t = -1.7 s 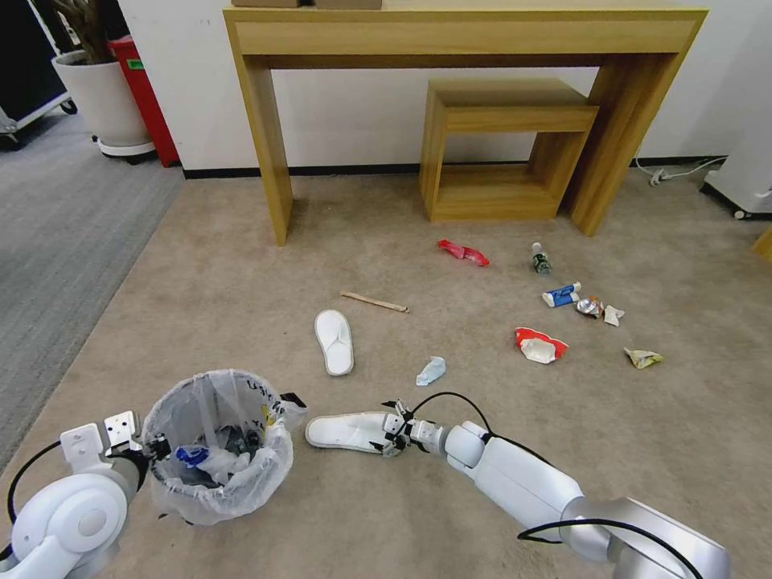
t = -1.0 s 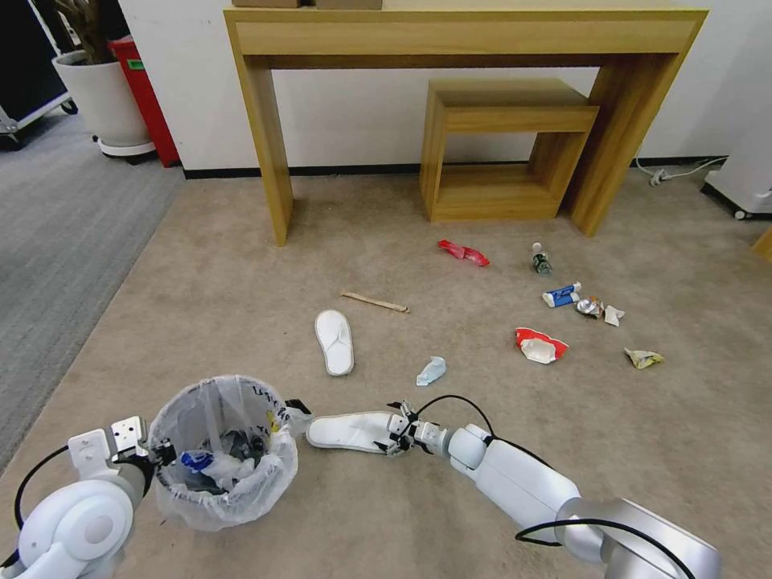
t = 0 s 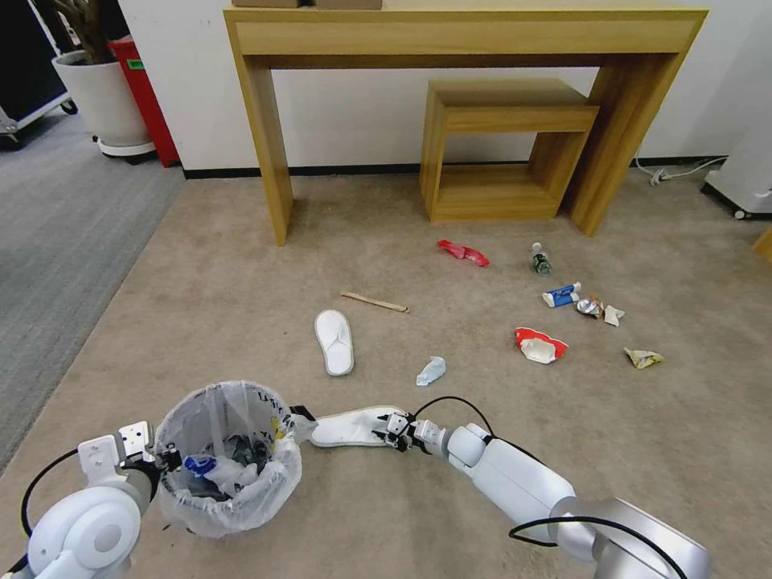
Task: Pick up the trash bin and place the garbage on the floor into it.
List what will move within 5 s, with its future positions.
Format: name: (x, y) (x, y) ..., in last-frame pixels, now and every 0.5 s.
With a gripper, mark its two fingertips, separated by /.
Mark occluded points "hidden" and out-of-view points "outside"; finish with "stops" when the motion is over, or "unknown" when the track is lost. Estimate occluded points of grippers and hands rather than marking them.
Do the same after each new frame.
trash bin with plastic liner: (229, 460) (230, 456) (231, 453) (235, 453) (239, 453) (243, 455) (243, 458) (242, 456) (242, 454) (241, 450) (245, 433)
white slipper: (357, 427) (362, 402) (367, 378) (304, 370) (223, 367) (168, 396) (178, 405) (191, 413) (215, 430) (235, 439) (239, 422)
robot's left gripper: (172, 448)/(172, 448) (174, 445)/(175, 445) (175, 440)/(175, 440) (181, 438)/(181, 438) (182, 439)/(183, 439) (186, 446)/(187, 446) (187, 448)/(187, 448) (185, 449)/(185, 449) (184, 449)/(184, 449) (184, 439)/(184, 439) (188, 422)/(188, 422)
robot's right gripper: (379, 418)/(373, 430) (379, 416)/(379, 416) (379, 386)/(379, 387) (389, 313)/(389, 314) (279, 358)/(279, 358) (208, 403)/(208, 404) (217, 409)/(217, 409) (223, 415)/(223, 415) (237, 391)/(222, 418) (309, 259)/(273, 296) (471, 247)/(426, 259)

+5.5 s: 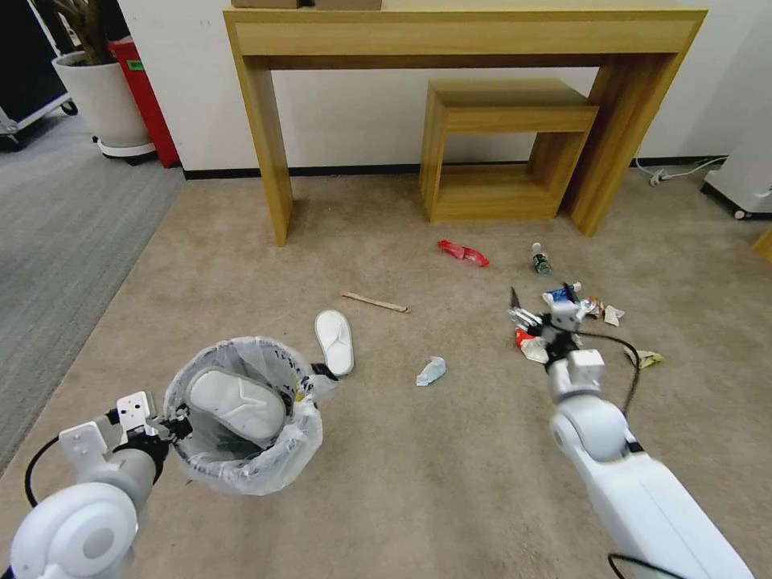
trash bin with plastic liner: (244, 416) (246, 427) (247, 438) (245, 435) (244, 435) (245, 437) (245, 438) (246, 440) (246, 442) stops
white slipper: (238, 407) (240, 418) (239, 428) (236, 426) (236, 426) (236, 428) (237, 430) (237, 431) stops
white slipper: (334, 343) (334, 343) (334, 343) (335, 345) (334, 361) (332, 386) (333, 409) (341, 418) (368, 423) (402, 423) (399, 423)
light blue face mask: (431, 372) (431, 372) (431, 372) (432, 375) (435, 393) (439, 421) (445, 448) (455, 458) (485, 465) (522, 465) (519, 465)
robot's left gripper: (188, 407)/(188, 407) (192, 424)/(193, 424) (188, 425)/(189, 425) (183, 423)/(183, 423) (182, 428)/(183, 428) (183, 430)/(183, 430) (185, 430)/(185, 430) (185, 432)/(186, 432) stops
robot's right gripper: (576, 290)/(522, 293) (616, 342)/(556, 338) (613, 363)/(551, 354) (606, 370)/(544, 361) (590, 371)/(530, 364) (579, 370)/(520, 365) (576, 368)/(518, 364) (574, 364)/(516, 360) (571, 364)/(513, 361) stops

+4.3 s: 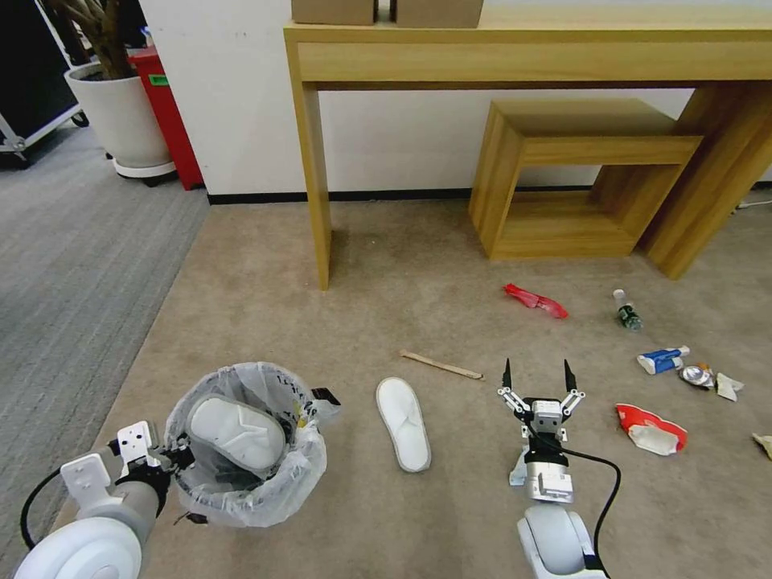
trash bin with plastic liner: (246, 444) (248, 445) (249, 447) (252, 449) (255, 451) (258, 449) (260, 450) (262, 457) (264, 465) stops
white slipper: (238, 434) (239, 436) (241, 437) (243, 439) (246, 440) (249, 438) (251, 439) (252, 445) (254, 453) (252, 459) (250, 459)
white slipper: (403, 423) (400, 423) (398, 423) (398, 428) (399, 451) (399, 466) stops
light blue face mask: (522, 466) (520, 465) (518, 465) (520, 470) (528, 496) (533, 513) stops
robot's left gripper: (187, 435)/(188, 435) (188, 435)/(188, 435) (190, 438)/(191, 438) (193, 440)/(193, 440) (198, 440)/(199, 440) (202, 440)/(202, 440) (207, 437)/(208, 437) (203, 440)/(203, 440) (207, 451)/(208, 451) (209, 456)/(209, 456) (204, 466)/(205, 466)
robot's right gripper: (568, 364)/(510, 362) (566, 362)/(509, 360) (566, 359)/(509, 357) (571, 356)/(514, 354) (577, 355)/(520, 352) (596, 348)/(536, 344) (659, 343)/(594, 339) (663, 467)/(603, 452) (621, 483)/(565, 468) (587, 433)/(544, 445) (572, 464)/(529, 473)

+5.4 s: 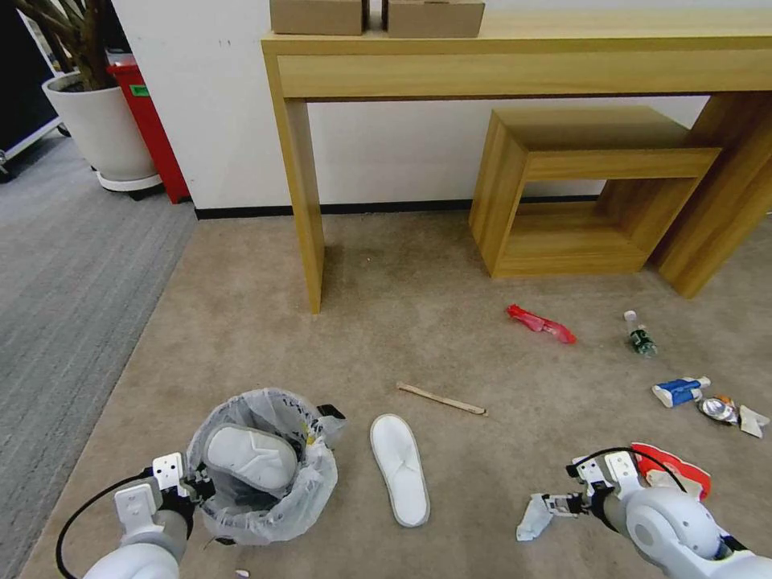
trash bin with plastic liner: (263, 467) (267, 466) (269, 466) (265, 475) (265, 475) (266, 472) (267, 478) (270, 486) (272, 490) stops
white slipper: (251, 458) (256, 457) (257, 457) (253, 461) (253, 460) (255, 457) (256, 462) (258, 469) (260, 474) stops
robot's left gripper: (205, 469)/(205, 469) (211, 475)/(211, 475) (213, 475)/(213, 475) (208, 469)/(208, 469) (213, 465)/(213, 465) (208, 455)/(208, 455) (209, 467)/(209, 467) (211, 475)/(211, 475) (213, 478)/(213, 478) stops
robot's right gripper: (587, 487)/(541, 495) (584, 506)/(538, 512) (575, 512)/(530, 517) (565, 509)/(521, 514) (569, 512)/(525, 517) (571, 516)/(526, 521) (570, 515)/(525, 520) (558, 498)/(514, 503) (555, 503)/(511, 507) (557, 511)/(513, 514) (535, 503)/(511, 505)

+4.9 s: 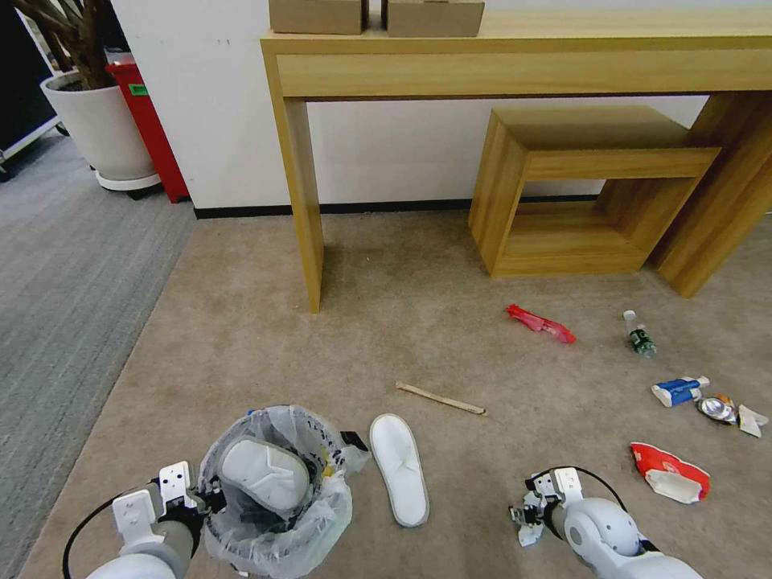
light blue face mask: (532, 520) (530, 508) (533, 486) (510, 411) (428, 368) (371, 364) (324, 413) (291, 439) (275, 448) (280, 483) (282, 503)
robot's left gripper: (218, 480)/(219, 479) (221, 478)/(221, 477) (220, 470)/(220, 470) (222, 470)/(223, 470) (224, 469)/(224, 469) (221, 469)/(221, 469) (221, 471)/(221, 471) (219, 474)/(219, 473) (216, 473)/(217, 473) (217, 474)/(217, 474) (206, 464)/(206, 464)
robot's right gripper: (540, 504)/(510, 507) (529, 490)/(524, 491) (531, 481)/(531, 481) (519, 377)/(519, 377) (407, 354)/(407, 354) (351, 350)/(351, 350) (301, 398)/(301, 399) (279, 421)/(279, 421) (257, 441)/(256, 445) (258, 419)/(250, 456) (317, 317)/(282, 348)

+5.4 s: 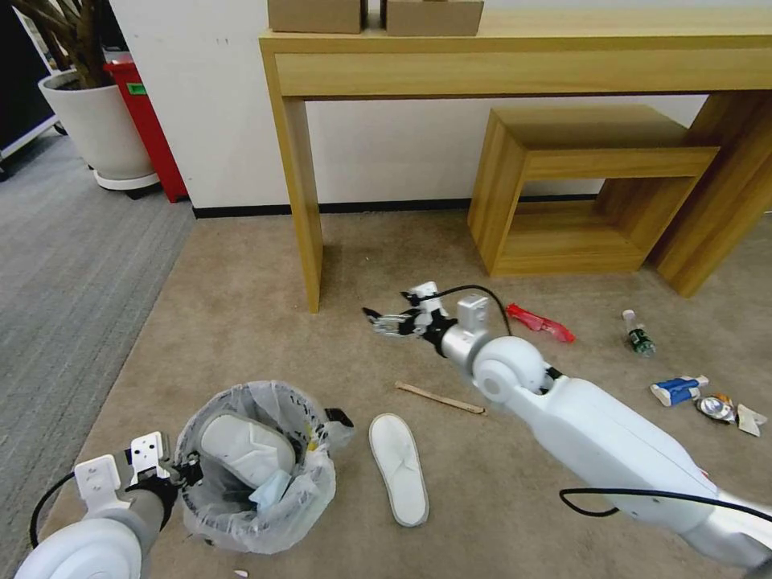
trash bin with plastic liner: (257, 467) (265, 460) (259, 473) (261, 468) (264, 476) (267, 484) (268, 488) (270, 491) stops
white slipper: (247, 452) (256, 446) (250, 458) (251, 456) (253, 463) (256, 469) (258, 473) (260, 477) stops
white slipper: (399, 469) (399, 469) (399, 469) (399, 469) (399, 469) (399, 469) (399, 469) (399, 469) (402, 465) (407, 460) (405, 451)
light blue face mask: (270, 491) (285, 484) (275, 498) (277, 493) (279, 501) (280, 509) (281, 512) (282, 516) stops
robot's left gripper: (198, 455)/(198, 455) (204, 452)/(205, 452) (199, 463)/(200, 463) (202, 460)/(202, 460) (204, 469)/(205, 468) (207, 475)/(208, 475) (210, 478)/(210, 478) (211, 482)/(211, 482) stops
robot's right gripper: (407, 293)/(368, 307) (433, 331)/(395, 346) (411, 375)/(373, 389) (423, 397)/(386, 414) (411, 415)/(374, 431) (414, 423)/(377, 440) (416, 432)/(379, 449) (412, 434)/(376, 451) (417, 436)/(383, 452) (406, 437)/(391, 444) (405, 432)/(405, 432)

